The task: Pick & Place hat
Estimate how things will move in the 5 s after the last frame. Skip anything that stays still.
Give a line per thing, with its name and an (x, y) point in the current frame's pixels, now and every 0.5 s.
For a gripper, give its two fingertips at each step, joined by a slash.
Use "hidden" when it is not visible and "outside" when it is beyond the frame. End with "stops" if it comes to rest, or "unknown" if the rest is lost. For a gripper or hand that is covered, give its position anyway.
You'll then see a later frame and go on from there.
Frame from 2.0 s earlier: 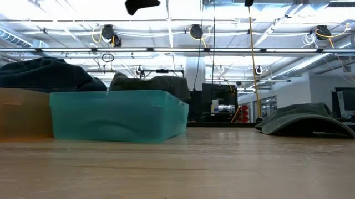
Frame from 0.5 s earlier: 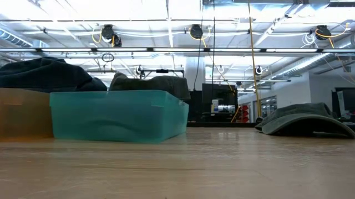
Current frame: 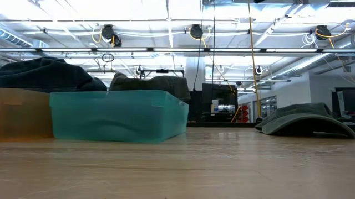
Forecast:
olive green baseball cap: (305, 119) (305, 119) (305, 119) (305, 119) (305, 119) (305, 119) (303, 120) (293, 110) (275, 82) (255, 46) (227, 17)
robot's right gripper: outside/(255, 5) (266, 10)/(262, 27) (290, 24)/(286, 36) (310, 52)/(301, 52) (308, 97)/(302, 83) (317, 128)/(313, 106) (318, 133)/(314, 111) (309, 110)/(309, 109) (279, 70)/(279, 70) (265, 36)/(265, 36) outside

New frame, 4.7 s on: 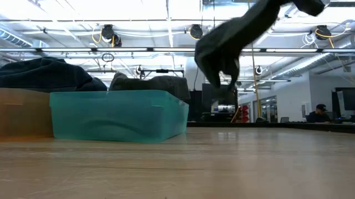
olive green baseball cap: (247, 32) (213, 6) (203, 2) (189, 4) (168, 2) hidden (155, 1) (155, 1) hidden hidden hidden
robot's right gripper: (256, 18)/(256, 18) outside outside outside outside outside outside outside outside outside outside

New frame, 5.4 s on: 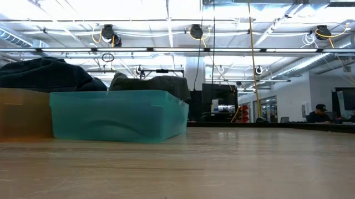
olive green baseball cap: hidden hidden (101, 5) (102, 9) (105, 21) (107, 29) (106, 23) (111, 32) (115, 45) (130, 57) (136, 70)
robot's left gripper: outside outside outside outside outside outside outside outside (127, 13)/(126, 13) (144, 23)/(143, 23) (141, 28)/(140, 28)
robot's right gripper: outside outside (191, 1)/(196, 5) (195, 12)/(201, 14) (200, 19)/(206, 21) (200, 22)/(204, 23) (209, 36)/(214, 37) stops

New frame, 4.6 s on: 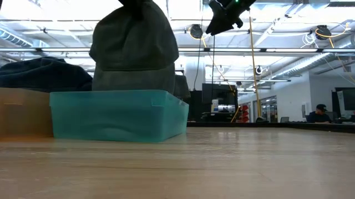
olive green baseball cap: (134, 60) (136, 73) (139, 86) (138, 90) (135, 88) (135, 86) stops
robot's left gripper: (143, 21)/(142, 21) (146, 37)/(145, 37) (155, 79)/(154, 79) (152, 97)/(148, 99) (157, 79)/(147, 82) (155, 68)/(150, 66) (161, 9)/outside outside outside outside outside
robot's right gripper: (207, 35)/(212, 36) (208, 36)/(212, 37) (208, 36)/(212, 37) (208, 36)/(212, 37) (208, 36)/(212, 37) (208, 36)/(212, 37) (196, 17)/(198, 22) outside outside outside (268, 2)/(264, 12)

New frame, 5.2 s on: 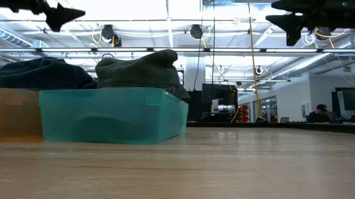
robot's left gripper: (87, 12)/outside (82, 20)/(73, 2) (83, 23)/(74, 5) (90, 39)/(84, 23) (92, 52)/(86, 38) (93, 62)/(87, 49) (93, 65)/(88, 52) stops
robot's right gripper: (269, 10)/(264, 20) (266, 34)/(263, 42) (263, 70)/(262, 75) (264, 78)/(264, 82) (266, 86)/(266, 90) (266, 92)/(267, 95) (265, 88)/(265, 92) stops

